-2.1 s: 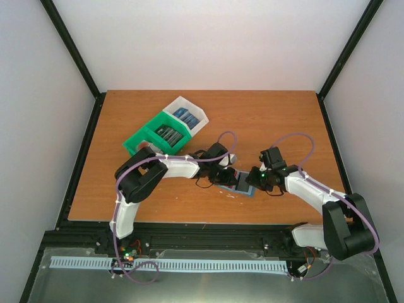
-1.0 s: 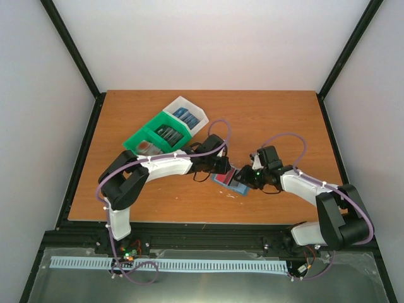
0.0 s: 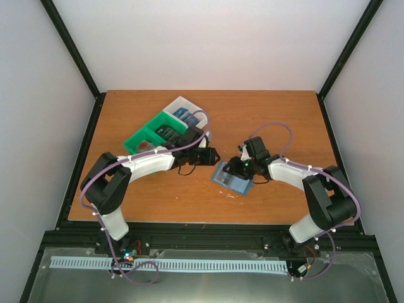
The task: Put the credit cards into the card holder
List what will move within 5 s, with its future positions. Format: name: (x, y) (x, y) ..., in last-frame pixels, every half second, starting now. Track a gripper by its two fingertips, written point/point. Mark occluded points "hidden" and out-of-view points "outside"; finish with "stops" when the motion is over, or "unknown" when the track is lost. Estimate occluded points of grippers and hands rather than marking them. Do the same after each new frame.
robot's left gripper: (210, 158)/(219, 158) (219, 166)/(225, 166) (220, 176)/(224, 176) (219, 177)/(223, 177) (220, 178)/(223, 178) (222, 179)/(225, 179) (225, 180)/(229, 179) (229, 183)/(232, 183) (233, 178)/(236, 178) (236, 177)/(240, 178) (236, 178)/(240, 178)
robot's right gripper: (224, 169)/(231, 172) (235, 170)/(243, 173) (241, 177)/(248, 180) (240, 181)/(244, 182) (236, 178)/(240, 179) (236, 177)/(238, 178) (236, 176)/(238, 177) (235, 176)/(238, 177) (241, 175)/(246, 176) (243, 180)/(246, 181) (242, 180)/(245, 181)

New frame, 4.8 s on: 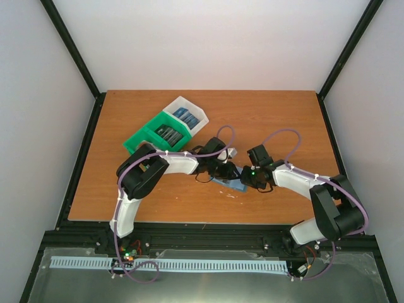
robot's left gripper: (236, 177)/(240, 177) (237, 180)/(240, 179) (237, 180)/(240, 180) (237, 180)/(238, 180) (237, 180)/(237, 180) (228, 178)/(228, 178) (229, 177)/(233, 177) (234, 173)/(243, 176) (235, 171)/(241, 173) (236, 171)/(238, 172) (233, 173)/(233, 173)

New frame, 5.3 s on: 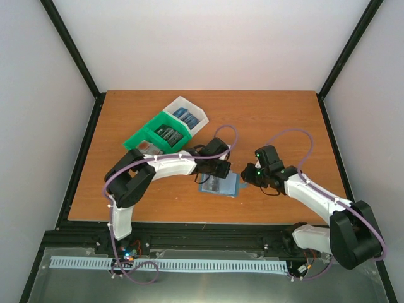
robot's left gripper: (227, 171)/(227, 171) (224, 172)/(224, 172) (219, 171)/(225, 172) (198, 157)/(209, 156) (181, 147)/(195, 146) (167, 146)/(182, 145) (161, 145)/(175, 145) (138, 153)/(150, 151) (139, 148)/(146, 148) (140, 147)/(145, 148) (141, 146)/(142, 146)
robot's right gripper: (242, 174)/(246, 176) (228, 177)/(235, 179) (219, 180)/(225, 183) (209, 177)/(215, 179) (203, 179)/(210, 180) (209, 167)/(216, 169) (218, 165)/(226, 167) (218, 171)/(226, 173) (217, 174)/(225, 174) (221, 175)/(228, 174) (224, 168)/(231, 167)

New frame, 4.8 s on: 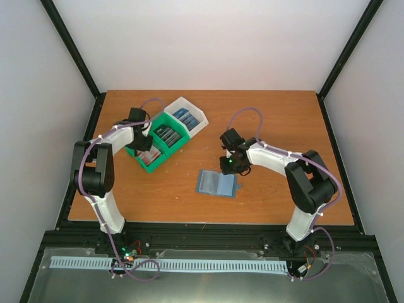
green and white card bin: (165, 134) (165, 134) (165, 135) (164, 135) (162, 137) (157, 145) (159, 148) (161, 150) (162, 149) stops
robot's left gripper: (141, 146)/(143, 147) (140, 144)/(141, 144) (137, 144)/(138, 144) (136, 145)/(144, 146) (131, 153)/(141, 153) (139, 170)/(148, 168) (156, 176)/(164, 173) (143, 166)/(155, 163) (142, 168)/(152, 166) (148, 167)/(155, 166) (150, 168)/(155, 167)
robot's right gripper: (223, 171)/(230, 170) (226, 167)/(233, 166) (226, 167)/(233, 166) (226, 167)/(234, 166) (226, 167)/(233, 166) (205, 155)/(216, 154) (187, 154)/(199, 155) (176, 157)/(187, 159) (178, 150)/(184, 152) (181, 148)/(186, 149) (181, 148)/(186, 149)

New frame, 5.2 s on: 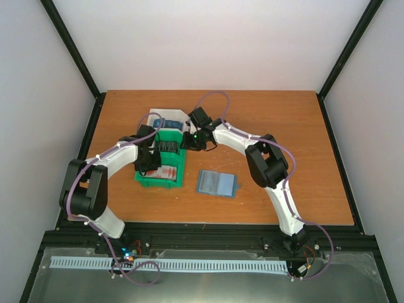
robot's left gripper: (151, 168)/(154, 167) (145, 167)/(150, 166) (144, 168)/(149, 167) (149, 169)/(156, 168) (149, 169)/(154, 168) (143, 167)/(149, 166) (143, 167)/(150, 165) (143, 168)/(150, 166) (143, 167)/(148, 166) (141, 167)/(146, 165) (139, 165)/(143, 164)

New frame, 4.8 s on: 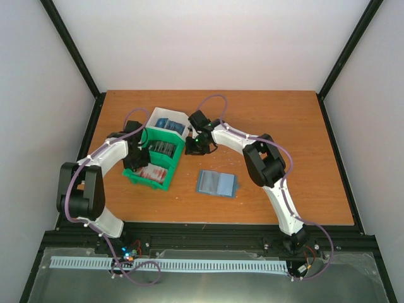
green and white card bin: (159, 148) (158, 148) (158, 148) (156, 149) (153, 149) (151, 149) (150, 149) (150, 149) (149, 148) (150, 147) (155, 145)
robot's left gripper: (139, 166)/(144, 164) (135, 163)/(138, 162) (133, 165)/(136, 164) (129, 164)/(132, 163) (125, 162)/(128, 162) (124, 161)/(124, 161) (123, 160)/(123, 160) (122, 159)/(122, 159) (122, 158)/(122, 158) (122, 158)/(124, 158) (123, 159)/(127, 159)
robot's right gripper: (186, 154)/(191, 154) (186, 154)/(191, 154) (186, 154)/(191, 154) (185, 154)/(191, 154) (185, 153)/(190, 153) (184, 152)/(189, 152) (184, 151)/(189, 152) (171, 151)/(183, 153) (161, 153)/(172, 156) (165, 151)/(174, 153) (175, 145)/(183, 146)

